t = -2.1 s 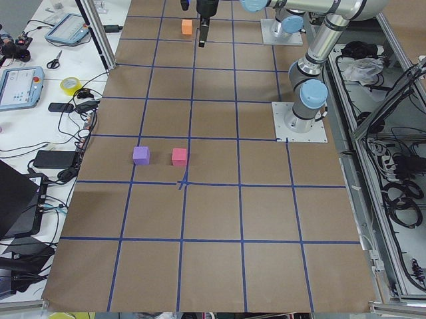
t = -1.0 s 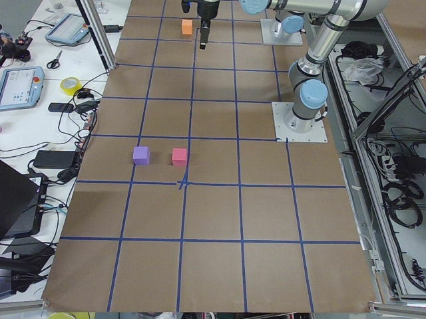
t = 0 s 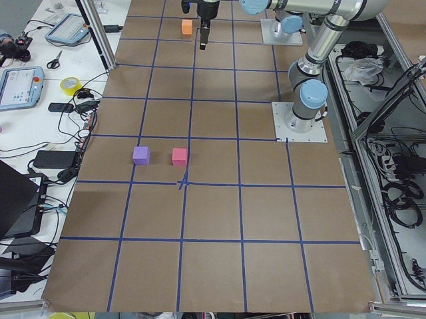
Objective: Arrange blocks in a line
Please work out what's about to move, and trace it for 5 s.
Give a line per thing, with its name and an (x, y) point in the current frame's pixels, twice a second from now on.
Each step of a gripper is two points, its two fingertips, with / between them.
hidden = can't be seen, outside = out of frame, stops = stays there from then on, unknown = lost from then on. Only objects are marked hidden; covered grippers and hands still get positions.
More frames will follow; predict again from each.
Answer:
orange block: (187, 27) (187, 27) (187, 27) (187, 27) (187, 27) (187, 26) (186, 25) (183, 30) (180, 45) (179, 63) (179, 67)
robot's right gripper: outside (202, 3)/outside (188, 13)/(185, 4) (183, 23)/(183, 14) (184, 29)/(185, 21) (185, 33)/(186, 25) (186, 31)/(186, 26) (181, 32)/(182, 26) (179, 51)/(179, 45) (178, 70)/(178, 64) (179, 77)/(180, 70)

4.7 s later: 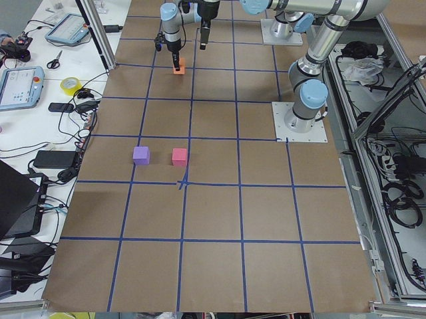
robot's left gripper: (202, 50)/(203, 36) (202, 50)/(203, 36) (202, 51)/(202, 37) (202, 59)/(203, 45) (195, 72)/(196, 58) (182, 74)/(184, 61) (175, 71)/(176, 59) (177, 72)/(178, 61) (180, 75)/(182, 64) (180, 77)/(181, 66) (179, 78)/(181, 70)
robot's right gripper: (178, 74)/(178, 68) (180, 77)/(180, 70) (177, 70)/(178, 60) (174, 36)/(175, 27) (193, 10)/(193, 2) (204, 7)/outside (205, 7)/outside (204, 2)/outside outside outside outside

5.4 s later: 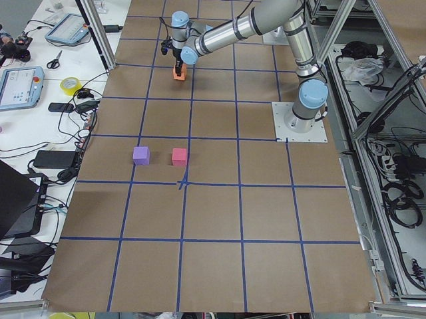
orange block: (180, 72) (171, 82) (164, 102) (159, 128) (159, 139) (159, 148) (159, 150) (160, 152) (160, 154) stops
robot's left gripper: (178, 77)/(180, 70) (170, 86)/(172, 79) (162, 108)/(162, 100) (158, 134)/(159, 125) (160, 150)/(161, 140) (158, 154)/(159, 144) (156, 156)/(158, 146) (158, 158)/(160, 148) (158, 160)/(160, 150) stops

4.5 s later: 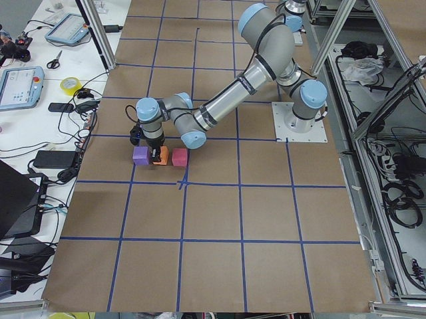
robot's left gripper: (159, 161)/(161, 151) (159, 162)/(161, 152) (160, 163)/(162, 151) (160, 163)/(163, 147) (168, 147)/(171, 131) (185, 120)/(187, 102) (197, 96)/(197, 79) (196, 65)/(193, 51) (199, 50)/(197, 37) (203, 44)/(202, 31) (209, 43)/(208, 30)

